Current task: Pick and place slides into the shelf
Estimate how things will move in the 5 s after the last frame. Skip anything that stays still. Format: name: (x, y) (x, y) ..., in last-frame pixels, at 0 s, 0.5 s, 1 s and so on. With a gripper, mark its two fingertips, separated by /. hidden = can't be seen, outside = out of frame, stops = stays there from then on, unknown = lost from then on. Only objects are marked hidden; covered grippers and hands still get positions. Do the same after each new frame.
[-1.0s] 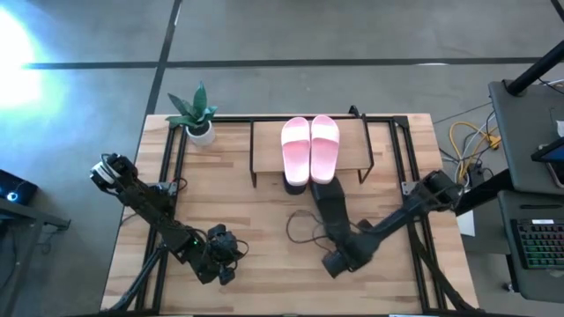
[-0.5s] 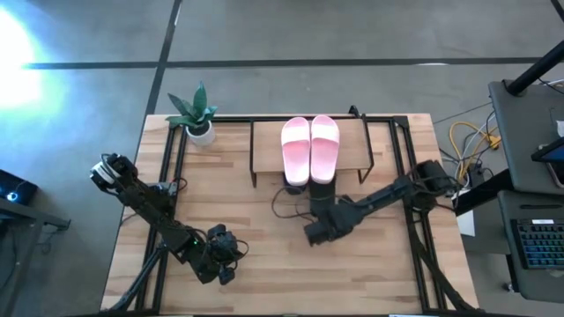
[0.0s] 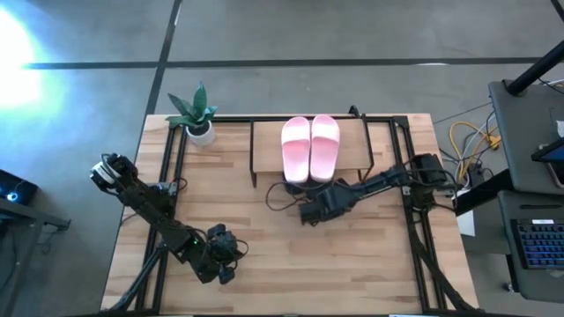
robot's left gripper: (244, 255)/(244, 255) (244, 255)/(244, 255) (245, 257)/(245, 257) (275, 234)/(275, 234) (254, 162)/(254, 162) (241, 166)/(241, 166) (228, 172)/(228, 172) (224, 177)/(224, 177) stops
robot's right gripper: (323, 199)/(323, 199) (320, 193)/(320, 193) (310, 223)/(310, 223) (305, 232)/(305, 232) (319, 202)/(319, 202) (350, 188)/(350, 188) (364, 185)/(364, 185) (368, 188)/(368, 188) (359, 198)/(359, 198) stops

